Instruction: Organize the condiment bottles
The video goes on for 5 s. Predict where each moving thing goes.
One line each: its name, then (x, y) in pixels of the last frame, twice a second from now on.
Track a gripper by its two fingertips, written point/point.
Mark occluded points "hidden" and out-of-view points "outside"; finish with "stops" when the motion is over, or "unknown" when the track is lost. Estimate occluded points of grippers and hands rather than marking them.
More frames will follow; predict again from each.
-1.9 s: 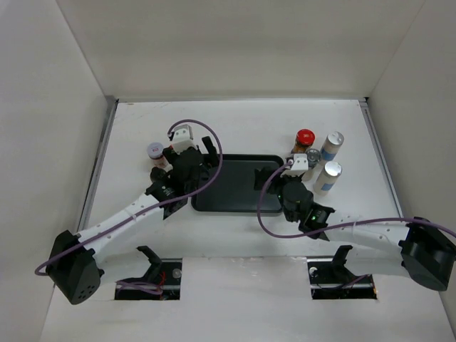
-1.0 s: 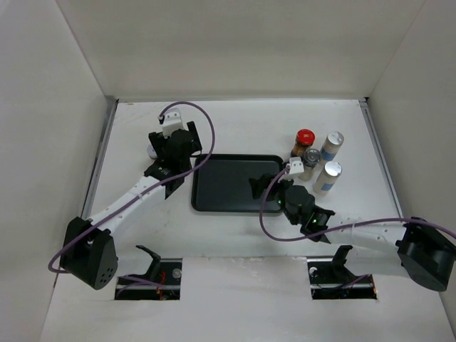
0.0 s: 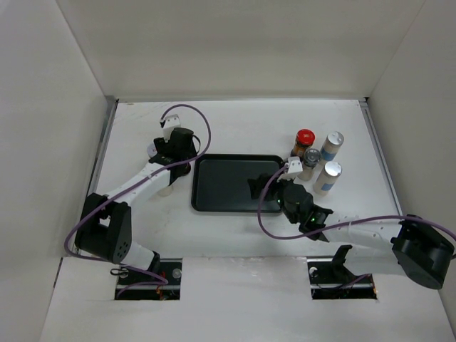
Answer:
black-capped white bottle: (162, 182) (162, 182) (162, 182) (162, 182) hidden hidden hidden hidden (229, 172) hidden hidden
robot's left gripper: (172, 155)/(187, 150) (173, 149)/(188, 145) (200, 149)/(216, 147) (202, 148)/(222, 146) (171, 144)/(196, 135) (148, 180)/(170, 168) (154, 178)/(167, 171) (155, 176)/(168, 169) (206, 168)/(220, 166) (231, 154)/(244, 154) (225, 149)/(246, 148)
robot's right gripper: (249, 179)/(270, 175) (249, 178)/(270, 175) (254, 173)/(275, 171) (254, 173)/(275, 171) (255, 172)/(276, 171) (255, 173)/(275, 172) (255, 173)/(275, 172) (254, 173)/(275, 172) (257, 172)/(278, 171) (262, 170)/(282, 171) (262, 170)/(283, 171)

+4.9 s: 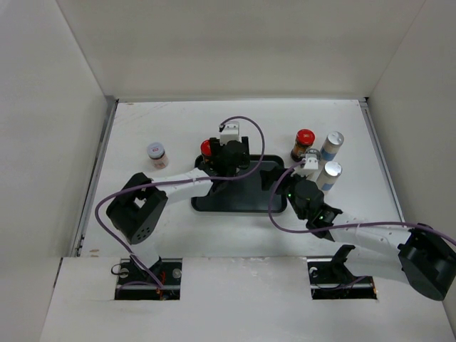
small white-lidded jar: (157, 155) (157, 155) hidden hidden hidden hidden hidden hidden hidden hidden (254, 162)
robot's left gripper: (226, 150)/(244, 149) (229, 140)/(252, 139) (158, 138)/(178, 127) (149, 156)/(167, 145) (151, 153)/(162, 146) (160, 151)/(173, 144) (192, 169)/(208, 167) (248, 164)/(262, 166) (251, 152)/(265, 153) (250, 147)/(270, 150) (263, 134)/(285, 137)
robot's right gripper: (262, 170)/(283, 171) (270, 169)/(278, 170) (265, 170)/(282, 171) (263, 172)/(283, 172) (263, 172)/(283, 172) (263, 170)/(284, 171) (267, 169)/(287, 171) (290, 164)/(299, 167) (293, 168)/(304, 171) (292, 168)/(306, 172) (304, 161)/(312, 164)

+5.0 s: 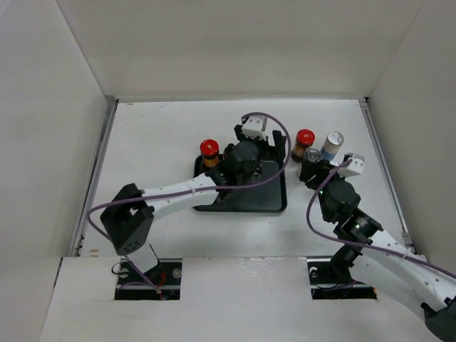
blue-labelled shaker with silver lid: hidden (328, 177) (328, 177) (320, 182) (286, 172) (274, 159) stops
clear-topped spice grinder: (309, 164) (309, 164) (309, 164) (309, 164) (309, 164) (309, 164) (309, 164) (309, 164) (309, 164) (301, 169) (231, 185)
robot's left gripper: (263, 133)/(285, 136) (194, 155)/(212, 153) (174, 175)/(191, 168) (171, 176)/(188, 168) (169, 178)/(185, 169) (168, 178)/(185, 169) (168, 177)/(184, 169) (168, 177)/(184, 168) (169, 177)/(185, 168) (169, 177)/(185, 169) (163, 178)/(178, 169)
robot's right gripper: (304, 159)/(316, 163) (328, 156)/(351, 169) (327, 162)/(346, 172) (322, 169)/(339, 176) (277, 158)/(295, 159) (270, 143)/(287, 145) (265, 137)/(288, 140) (307, 136)/(332, 145) (300, 153)/(322, 159) (299, 159)/(317, 163) (221, 176)/(239, 171)

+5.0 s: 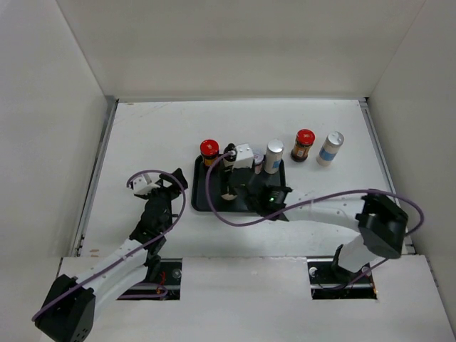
clear-topped spice grinder: (229, 185) (208, 186) stops
red-lidded sauce jar: (303, 145) (303, 145) hidden (303, 145) (303, 144) (287, 143) (250, 155) (240, 173) (235, 182) stops
robot's right gripper: (221, 176)/(238, 171) (196, 182)/(217, 173) (279, 123)/(293, 126) (299, 130)/(323, 135) (295, 139)/(313, 142) (291, 121)/(313, 123) (226, 170)/(245, 162) (225, 181)/(243, 175) (254, 145)/(279, 145) (326, 127)/(349, 137) (327, 134)/(342, 140)

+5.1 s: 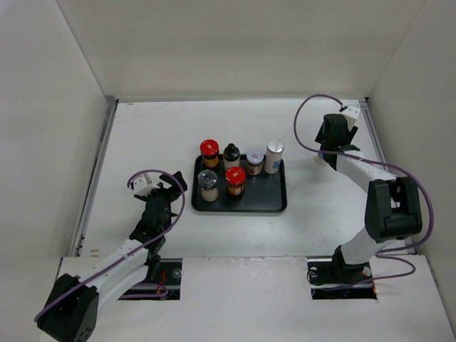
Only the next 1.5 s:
blue-labelled shaker with silver lid: (331, 148) (298, 160) (262, 182) (262, 182)
robot's right gripper: (327, 134)/(342, 141) (295, 149)/(313, 152) (257, 171)/(274, 169) (251, 169)/(276, 167)

